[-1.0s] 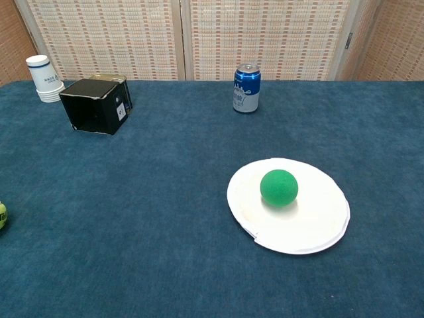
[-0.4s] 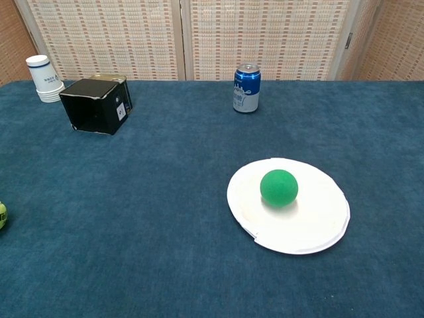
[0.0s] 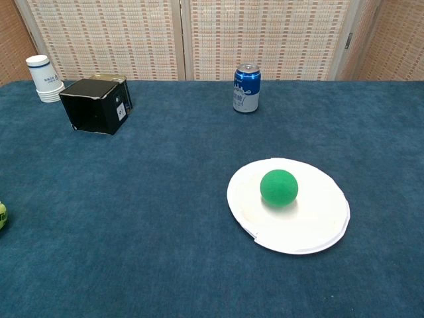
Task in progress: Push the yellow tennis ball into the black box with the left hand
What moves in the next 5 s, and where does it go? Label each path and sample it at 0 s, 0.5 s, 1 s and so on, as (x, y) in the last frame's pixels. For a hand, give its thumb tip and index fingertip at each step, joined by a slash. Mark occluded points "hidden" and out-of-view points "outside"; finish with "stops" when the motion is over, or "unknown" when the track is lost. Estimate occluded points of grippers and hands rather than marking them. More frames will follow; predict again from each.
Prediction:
yellow tennis ball: (1, 215) (1, 215) (1, 215) (1, 215) (1, 215) (5, 204) (12, 189) (23, 177) (46, 160) (75, 135) (91, 115)
left robot hand: outside outside outside outside outside outside (16, 221)/(3, 224) (21, 205)/(5, 210) (47, 189)/(20, 195) (70, 174)/(50, 168) (78, 174)/(83, 139)

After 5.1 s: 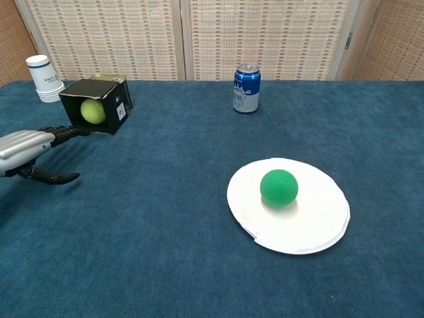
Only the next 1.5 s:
left robot hand: (79, 174)/(90, 133) (79, 175)/(90, 134) (39, 189)/(54, 144) outside

